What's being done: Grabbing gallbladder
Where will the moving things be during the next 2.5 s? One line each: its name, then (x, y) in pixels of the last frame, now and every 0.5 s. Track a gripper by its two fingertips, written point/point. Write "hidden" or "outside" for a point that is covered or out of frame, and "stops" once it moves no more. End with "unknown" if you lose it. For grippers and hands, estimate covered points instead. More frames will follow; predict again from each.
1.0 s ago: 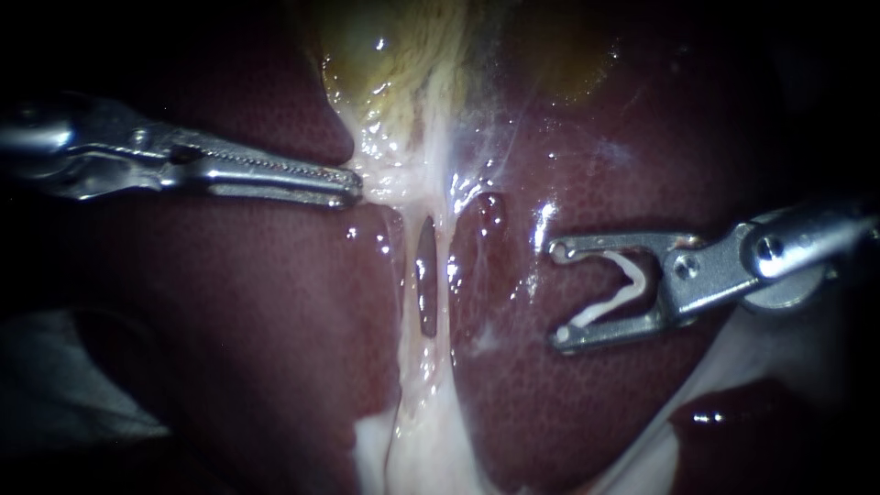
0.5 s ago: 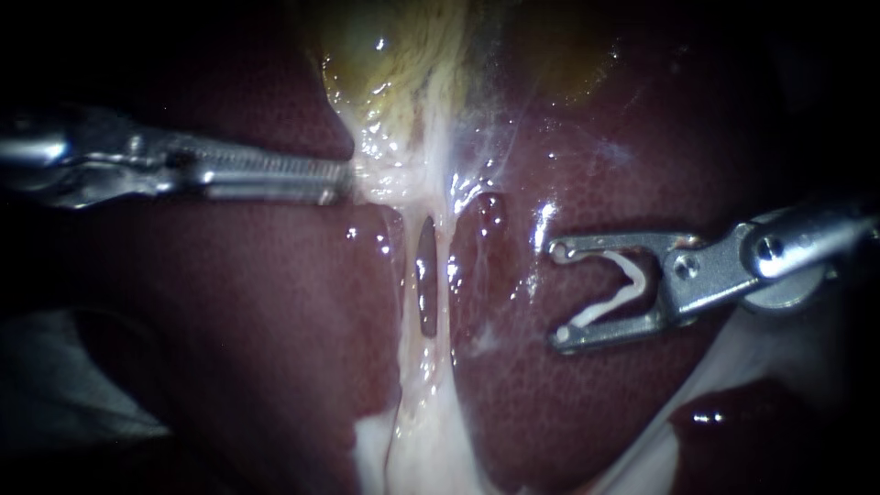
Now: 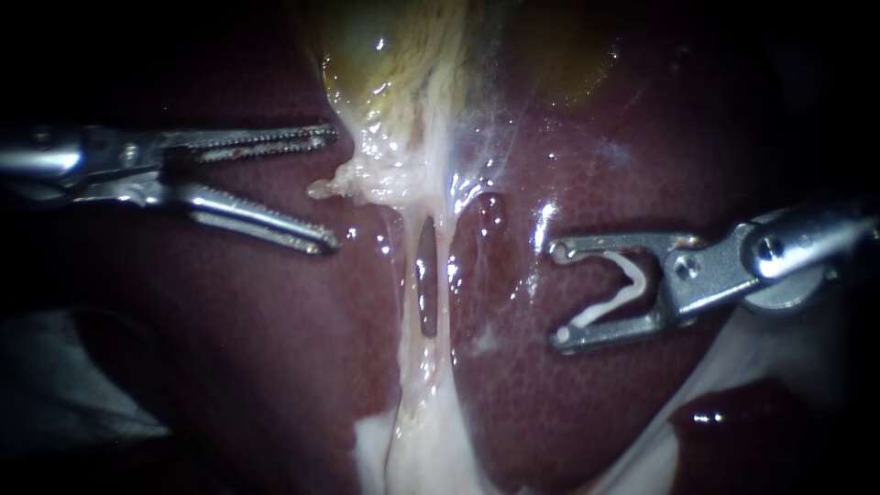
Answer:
left gripper: (337, 132)/(335, 249) (357, 143)/(362, 247) (374, 158)/(380, 247) (382, 187)/(381, 203) (366, 179)/(364, 197) (326, 141)/(324, 160)

